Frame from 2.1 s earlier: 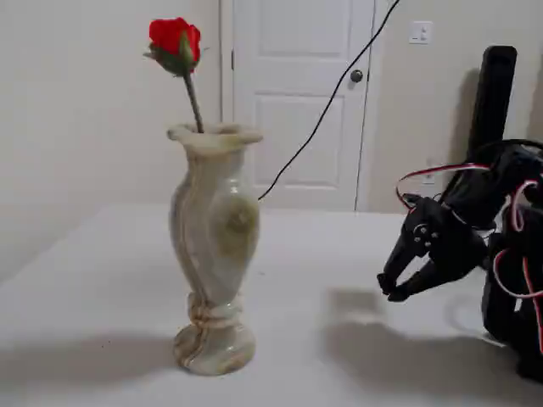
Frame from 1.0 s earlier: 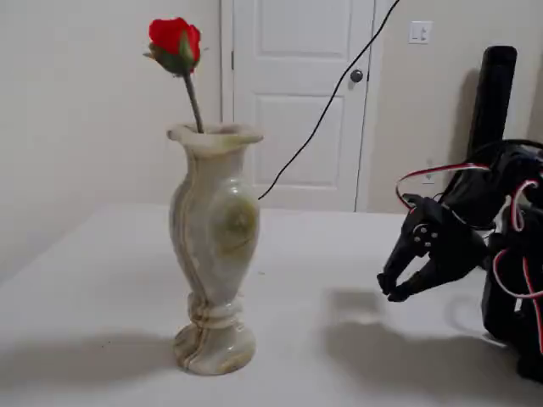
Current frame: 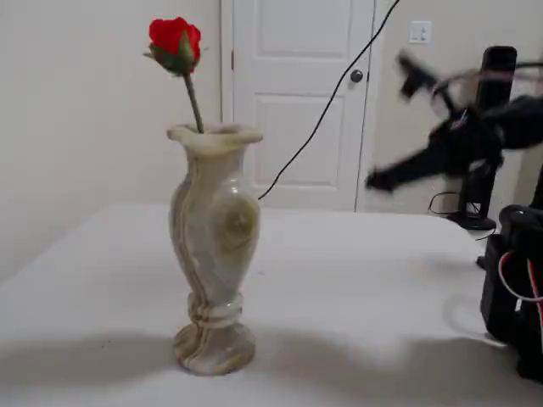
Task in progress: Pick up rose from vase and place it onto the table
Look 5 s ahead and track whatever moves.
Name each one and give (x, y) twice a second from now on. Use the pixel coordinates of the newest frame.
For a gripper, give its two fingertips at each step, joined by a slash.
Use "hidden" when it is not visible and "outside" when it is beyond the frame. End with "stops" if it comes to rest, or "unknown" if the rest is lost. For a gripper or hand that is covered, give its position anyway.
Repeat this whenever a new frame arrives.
red rose with stem: (188, 98) (188, 98) (188, 98) (188, 98) (195, 96) (213, 67) (259, 26) (314, 22) (307, 81) (283, 149) (279, 172)
gripper: (373, 181)/(366, 177) (313, 84)/(305, 84) (241, 70)/(230, 65) (194, 88)/(180, 83) (185, 85)/(179, 83) (190, 36)/(189, 36) outside outside (299, 50)/(299, 50) (274, 120)/(274, 120) (278, 136)/(278, 136)

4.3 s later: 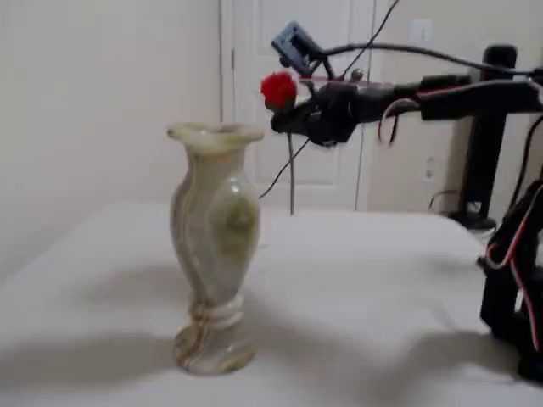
red rose with stem: (285, 140) (281, 163) (276, 186) (270, 210) (261, 241) (255, 264) (267, 258) (275, 250) (273, 225) (277, 191) (263, 212)
gripper: (280, 121)/(280, 121) (276, 126)/(276, 126) (277, 160)/(277, 160) (266, 209)/(266, 209) (261, 260)/(261, 260) (252, 250)/(244, 266) (249, 232)/(228, 269) (246, 214)/(224, 252) (255, 182)/(231, 218) (257, 148)/(242, 166) (261, 145)/(251, 157)

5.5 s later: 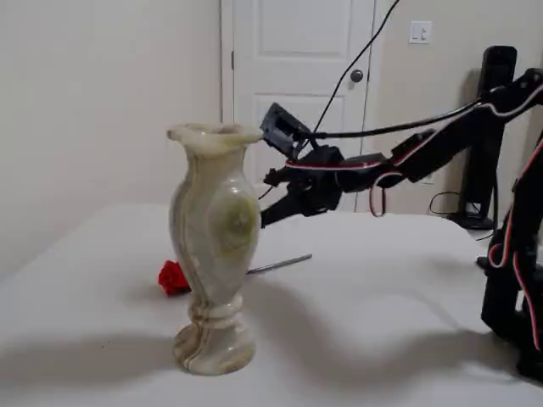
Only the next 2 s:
gripper: (262, 183)/(245, 210) (249, 131)/(229, 128) (342, 158)/(341, 157) (371, 248)/(371, 248) (386, 302)/(384, 301)

